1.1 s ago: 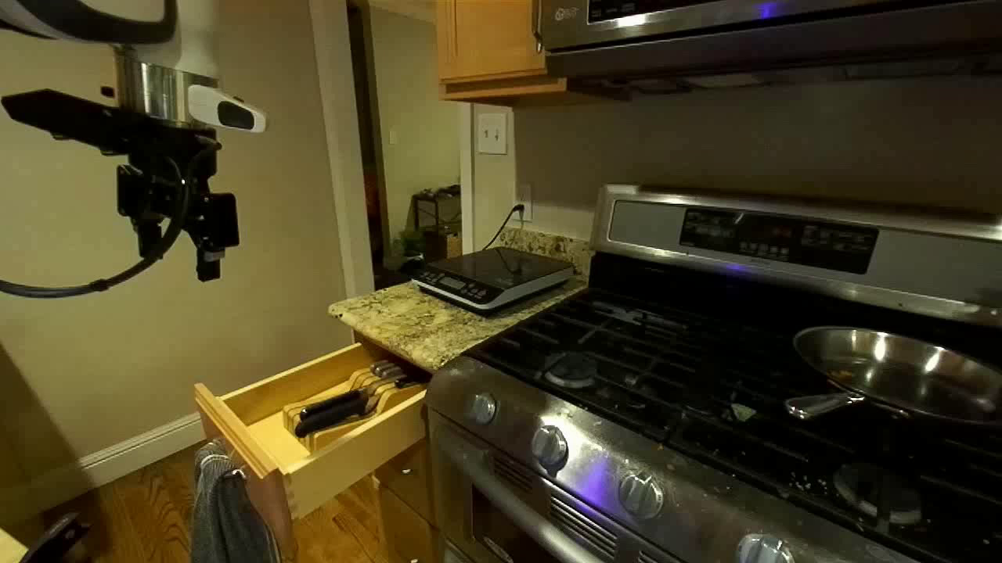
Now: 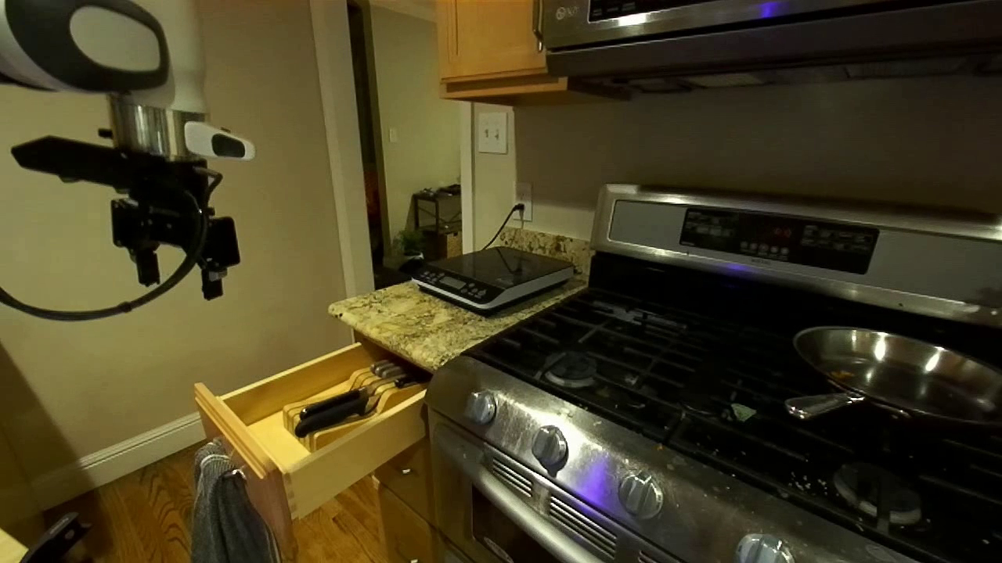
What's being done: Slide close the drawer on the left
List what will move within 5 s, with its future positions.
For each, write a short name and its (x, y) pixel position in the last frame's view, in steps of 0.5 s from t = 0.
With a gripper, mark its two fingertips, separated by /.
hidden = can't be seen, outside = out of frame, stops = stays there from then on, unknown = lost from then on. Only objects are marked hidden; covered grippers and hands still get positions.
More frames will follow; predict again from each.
wooden drawer: (321, 428) (321, 428) (321, 428) (321, 428) (321, 428) (321, 428) (321, 428) (321, 428) (327, 425) (340, 418) (374, 402)
gray towel: (232, 529) (232, 529) (232, 529) (232, 529) (232, 529) (232, 529) (232, 529) (232, 528) (238, 525) (251, 520) (290, 505)
wooden knife holder with knives: (354, 399) (354, 399) (354, 399) (354, 399) (354, 399) (354, 399) (354, 399) (354, 399) (359, 397) (372, 392) (402, 377)
gripper: (215, 295)/(157, 283) (209, 332)/(146, 329) (208, 337)/(145, 334) (221, 350)/(156, 355) (226, 374)/(162, 387) (228, 373)/(164, 389) (232, 390)/(170, 410) (256, 382)/(203, 408) (268, 383)/(218, 409) (279, 376)/(232, 403) (312, 368)/(271, 395)

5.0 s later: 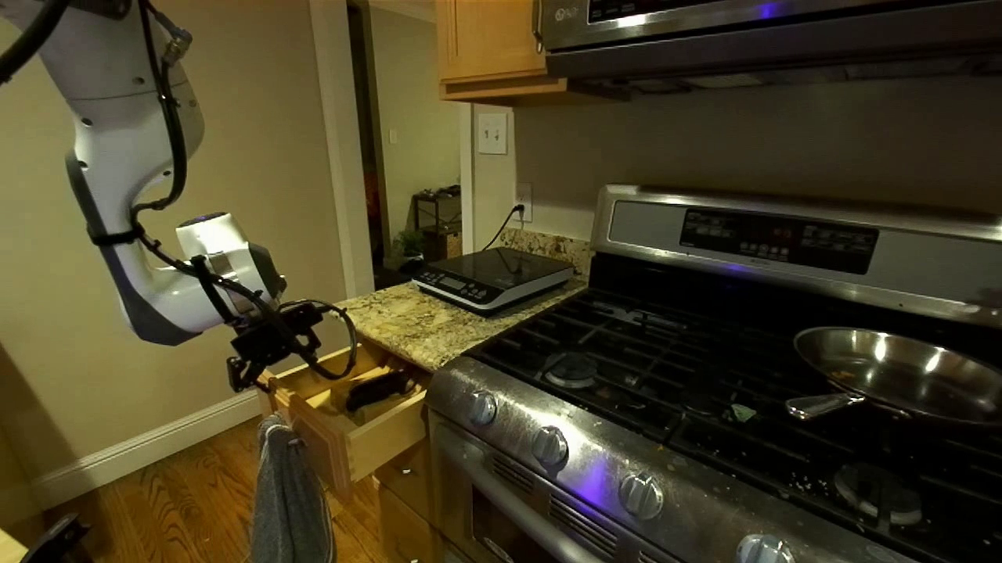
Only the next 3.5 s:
wooden drawer: (374, 402) (405, 386) (425, 377) (429, 375) (429, 375) (429, 375) (434, 373) (445, 368)
gray towel: (290, 505) (326, 492) (346, 484) (352, 482) (352, 482) (352, 482) (355, 479) (365, 474)
wooden knife holder with knives: (402, 377) (432, 363) (450, 355) (454, 353) (454, 353) (454, 353) (457, 352) hidden
gripper: (312, 368)/(271, 395) (339, 351)/(303, 377) (303, 331)/(265, 359) (277, 369)/(229, 388) (300, 399)/(278, 403) (314, 393)/(313, 393) (354, 380)/(352, 380) (369, 383)/(367, 382)

